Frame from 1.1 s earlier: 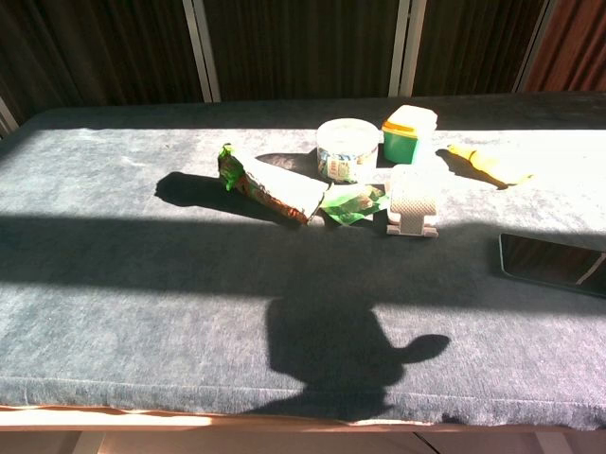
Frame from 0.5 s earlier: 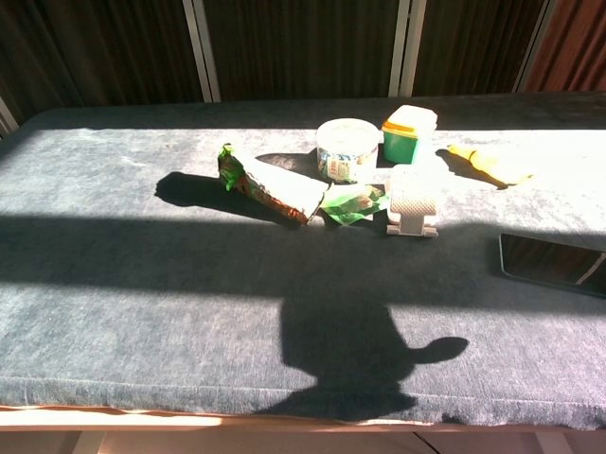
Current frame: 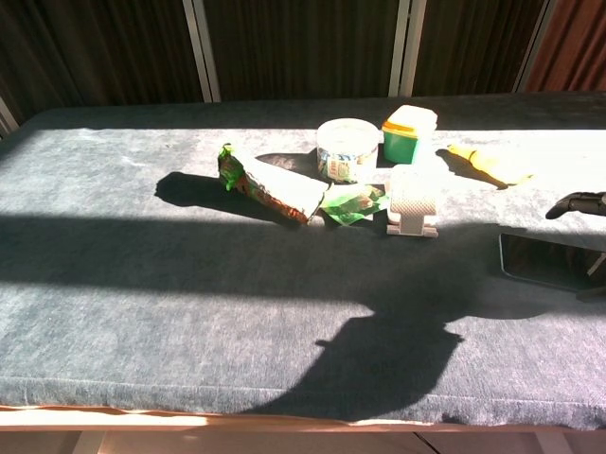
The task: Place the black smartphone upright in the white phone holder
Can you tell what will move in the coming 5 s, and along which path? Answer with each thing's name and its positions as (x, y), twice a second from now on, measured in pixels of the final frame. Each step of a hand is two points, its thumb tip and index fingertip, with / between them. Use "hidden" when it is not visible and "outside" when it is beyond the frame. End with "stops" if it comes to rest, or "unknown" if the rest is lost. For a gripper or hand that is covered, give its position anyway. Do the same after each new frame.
black smartphone: (562, 265) (562, 265) (567, 266) (577, 268) (584, 267) (582, 243) (553, 146) (472, 94) (454, 112) (443, 139) (427, 159)
five-fingered robot hand: (578, 297)/(548, 217) (559, 290)/(544, 242) (563, 293)/(551, 244) (575, 296)/(564, 246) (581, 296)/(572, 245) (582, 275)/(568, 218) (568, 175)/(524, 108) (506, 99)/(421, 48) (487, 115)/(393, 80) (474, 143)/(382, 112) (457, 162)/(366, 133)

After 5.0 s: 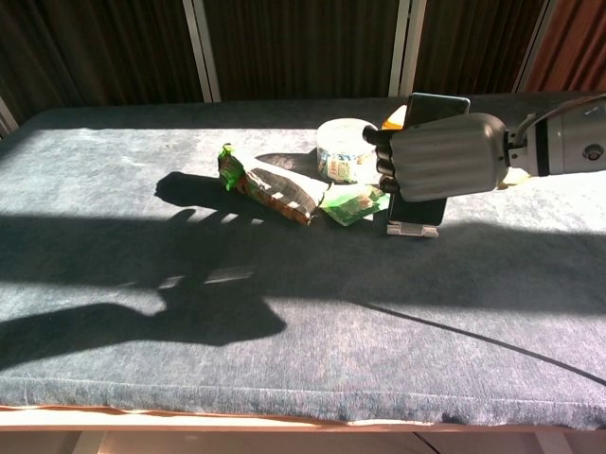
black smartphone: (427, 159) (426, 167) (427, 169) (428, 168) (426, 169) (423, 169) (421, 168) (419, 168) stops
five-fingered robot hand: (457, 162)/(366, 133) (456, 168)/(366, 140) (456, 170)/(367, 142) (457, 169)/(367, 141) (454, 171)/(359, 144) (452, 171)/(349, 144) (450, 170)/(343, 143) (448, 170)/(339, 141) (447, 173)/(334, 138) (452, 177)/(345, 120) (467, 197)/(376, 89)

